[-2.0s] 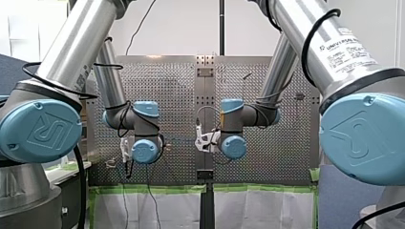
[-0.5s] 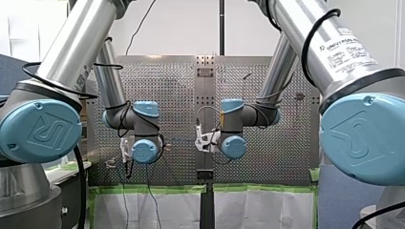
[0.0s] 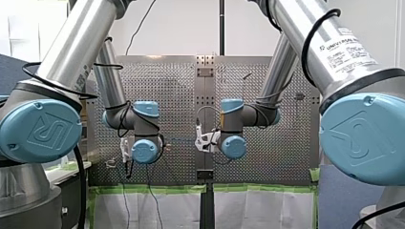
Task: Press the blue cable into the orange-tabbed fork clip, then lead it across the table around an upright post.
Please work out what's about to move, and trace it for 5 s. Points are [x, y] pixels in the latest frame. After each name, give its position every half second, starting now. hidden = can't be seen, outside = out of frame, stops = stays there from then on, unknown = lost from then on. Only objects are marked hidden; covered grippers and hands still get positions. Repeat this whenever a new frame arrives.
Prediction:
robot's left gripper: [159, 140] [159, 140] [159, 140] [159, 140] [159, 140] [159, 140] [159, 140] [157, 150] [158, 150] [168, 152] [163, 154]
robot's right gripper: [217, 135] [217, 135] [217, 135] [217, 135] [217, 135] [217, 144] [217, 147] [217, 147] [217, 147] [218, 134] [219, 128]

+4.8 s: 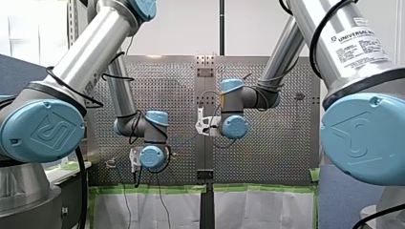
blue cable: [157, 185] [147, 189] [142, 195] [141, 195] [139, 195] stops
robot's left gripper: [166, 152] [155, 162] [149, 167] [146, 163] [142, 163] [144, 160] [143, 159] [144, 159] [145, 158] [145, 160] [144, 162]
robot's right gripper: [218, 125] [216, 132] [208, 141] [206, 153] [207, 162] [209, 173] [207, 170] [207, 170] [208, 164] stops

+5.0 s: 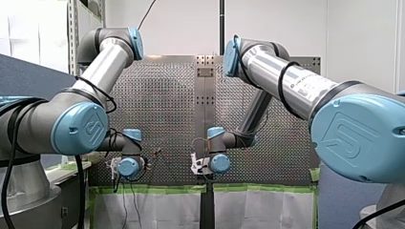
robot's left gripper: [144, 162] [144, 160] [137, 148] [139, 140] [141, 153] [144, 154] [145, 156] [148, 156] [148, 154] [146, 153] [144, 155]
robot's right gripper: [210, 164] [210, 164] [209, 164] [209, 163] [210, 163] [215, 166] [218, 170] [219, 169] [220, 165] [223, 159] [223, 156]

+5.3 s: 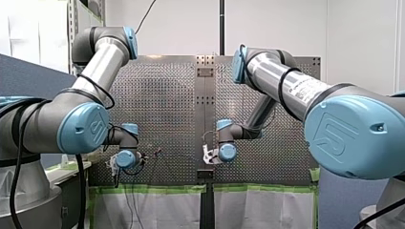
robot's left gripper: [142, 159] [145, 160] [148, 156] [150, 155] [151, 155] [151, 156] [158, 150] [169, 146] [168, 150] [169, 148] [171, 151]

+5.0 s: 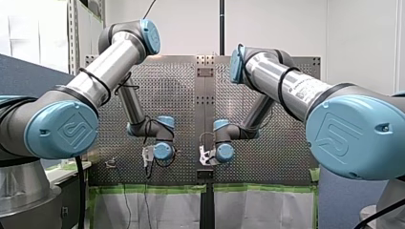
blue cable: [146, 189] [146, 189] [146, 189] [147, 189] [151, 185] [152, 177] [154, 169] [155, 161] [157, 156] [157, 154] [158, 152]
robot's left gripper: [171, 151] [169, 151] [167, 151] [167, 151] [170, 145] [174, 131] [173, 113] [172, 87] [173, 64] [180, 63] [186, 55]
robot's right gripper: [218, 158] [219, 158] [219, 158] [218, 158] [217, 146] [214, 127] [213, 107] [215, 86] [221, 64] [230, 59] [239, 56]

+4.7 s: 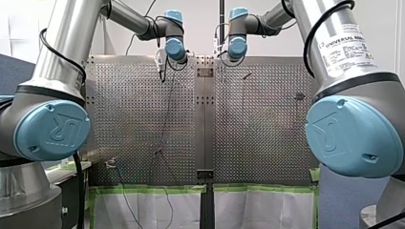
blue cable: [158, 153] [159, 151] [161, 149] [163, 149] [165, 150] [167, 150] [167, 151] [168, 153] [168, 154] [170, 153] [174, 151]
robot's left gripper: [183, 59] [190, 52] [201, 53] [210, 52] [221, 59] [225, 62] [230, 72] [232, 82] [230, 88] stops
robot's right gripper: [234, 56] [242, 56] [253, 56] [261, 56] [267, 57] [268, 58] [272, 60] [275, 64] [277, 75] [277, 88] [279, 111]

